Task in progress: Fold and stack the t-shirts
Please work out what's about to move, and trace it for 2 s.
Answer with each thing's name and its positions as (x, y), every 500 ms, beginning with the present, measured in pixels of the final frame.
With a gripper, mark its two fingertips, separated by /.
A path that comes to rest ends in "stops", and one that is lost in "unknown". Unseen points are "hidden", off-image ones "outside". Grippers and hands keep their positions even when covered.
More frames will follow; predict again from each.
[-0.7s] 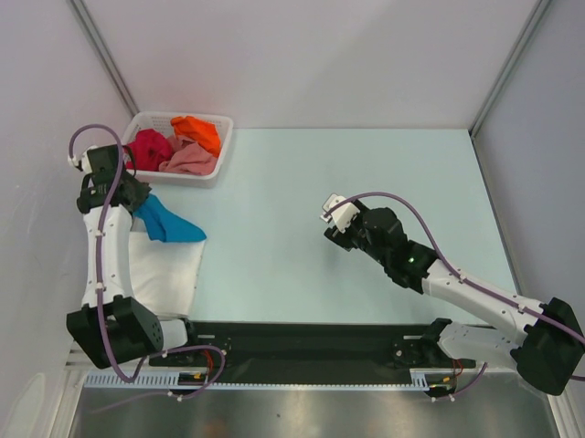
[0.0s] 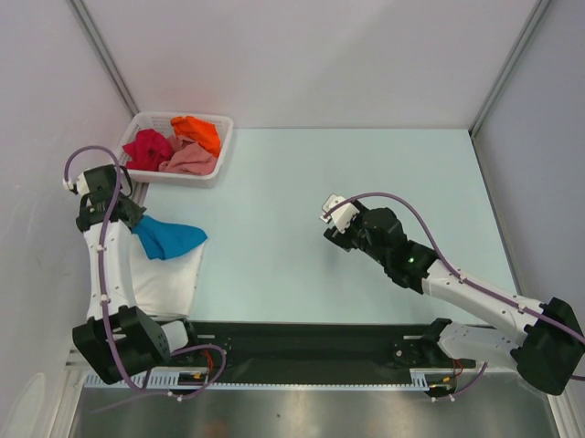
blue t-shirt: (167, 238) (165, 247) (159, 258) (153, 261) (153, 261)
robot's left gripper: (132, 221)/(132, 221) (127, 234)/(127, 234) (122, 275)/(135, 250) (137, 243)/(151, 214) (262, 266)/(276, 266)
robot's right gripper: (334, 227)/(346, 210) (332, 228)/(345, 211) (331, 230)/(343, 212) (323, 239)/(346, 220) (340, 273)/(360, 273)

